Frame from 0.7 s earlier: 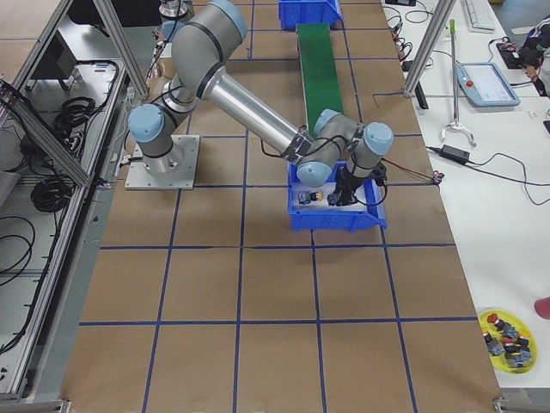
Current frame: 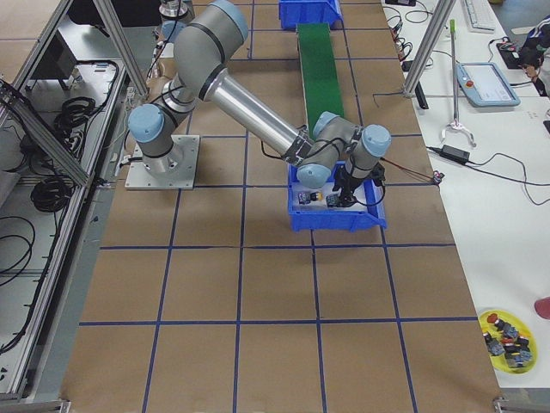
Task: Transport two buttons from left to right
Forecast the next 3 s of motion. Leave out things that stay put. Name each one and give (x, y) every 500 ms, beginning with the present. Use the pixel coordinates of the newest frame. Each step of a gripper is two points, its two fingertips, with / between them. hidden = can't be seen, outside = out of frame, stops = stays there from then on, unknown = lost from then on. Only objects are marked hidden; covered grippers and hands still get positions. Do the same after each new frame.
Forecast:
robot's right gripper: (336, 193)/(339, 205) (338, 185)/(344, 207) (346, 165)/(351, 187) (338, 89)/(337, 110) (302, 58)/(300, 76) (294, 61)/(292, 79) (294, 63)/(292, 81)

